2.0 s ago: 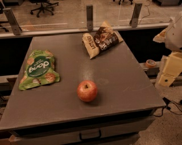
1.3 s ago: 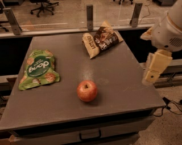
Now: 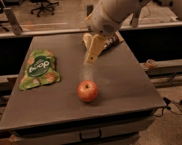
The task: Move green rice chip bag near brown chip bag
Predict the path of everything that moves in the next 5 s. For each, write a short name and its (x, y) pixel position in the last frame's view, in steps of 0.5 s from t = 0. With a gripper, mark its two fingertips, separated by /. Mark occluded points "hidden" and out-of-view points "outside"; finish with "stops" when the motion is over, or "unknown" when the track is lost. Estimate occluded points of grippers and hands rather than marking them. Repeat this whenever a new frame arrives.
green rice chip bag: (39, 70) (39, 70) (39, 70) (39, 70) (39, 70) (39, 70) (38, 71) (44, 66) (55, 55) (53, 57) (57, 52)
robot gripper: (88, 64)/(87, 58) (62, 65)/(61, 59) (41, 67)/(41, 61) (31, 68)/(32, 62) (26, 67)/(28, 61) (27, 68)/(29, 63) (30, 67)/(31, 64) (37, 61)/(38, 58) (48, 47)/(49, 44) (46, 49)/(47, 46) (50, 44)/(51, 41)

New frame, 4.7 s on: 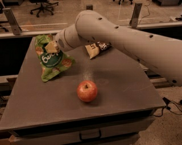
green rice chip bag: (53, 58) (60, 49) (75, 39) (94, 28) (109, 21) (120, 19) (132, 25) (134, 35) (131, 41) (125, 47) (115, 48)
brown chip bag: (102, 40) (102, 40) (102, 40) (102, 40) (102, 40) (102, 40) (102, 40) (102, 40) (101, 40) (101, 40) (96, 40)
robot gripper: (45, 50)/(46, 47) (53, 41)/(53, 39) (68, 31)/(69, 28) (88, 20)/(88, 17) (102, 13)/(102, 10) (115, 12)/(114, 9) (128, 18)/(128, 15) (132, 29)/(131, 27) (130, 36)/(130, 34) (125, 41)/(125, 39) (115, 43)/(115, 41)

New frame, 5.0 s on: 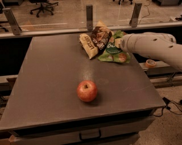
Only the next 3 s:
green rice chip bag: (115, 48) (112, 48) stops
brown chip bag: (96, 40) (93, 40) (91, 40) stops
robot gripper: (115, 43)/(115, 41) (110, 44)/(111, 41) (105, 43)/(106, 38) (105, 37)/(106, 32) (117, 25)/(117, 20) (123, 19)/(122, 15) (128, 14)/(127, 10)

